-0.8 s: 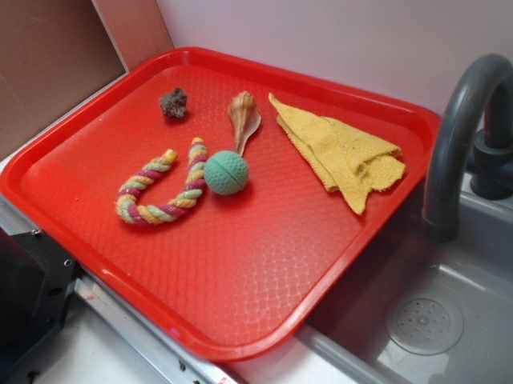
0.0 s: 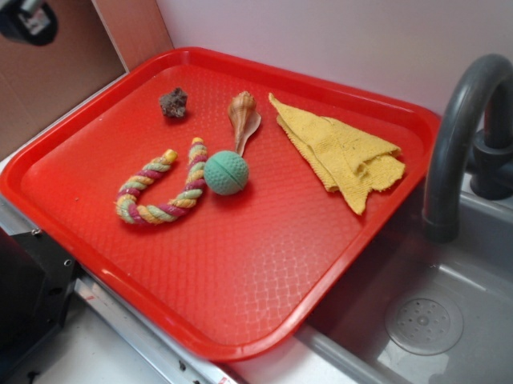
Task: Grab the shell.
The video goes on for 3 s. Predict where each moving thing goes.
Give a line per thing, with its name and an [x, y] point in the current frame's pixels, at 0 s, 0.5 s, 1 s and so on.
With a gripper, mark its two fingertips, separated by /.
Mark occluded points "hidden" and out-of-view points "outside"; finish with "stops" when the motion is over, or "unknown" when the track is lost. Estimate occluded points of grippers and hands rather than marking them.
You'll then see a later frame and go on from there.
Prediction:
orange-brown seashell: [244, 119] [244, 119] [244, 119] [246, 121] [249, 121] [209, 98] [141, 64]
robot's right gripper: outside/[44, 37] [94, 39]/[148, 35] [188, 80]/[235, 83] [227, 110]/[269, 120] [246, 124]/[282, 138] [240, 125]/[270, 135] [150, 65]/[186, 71]

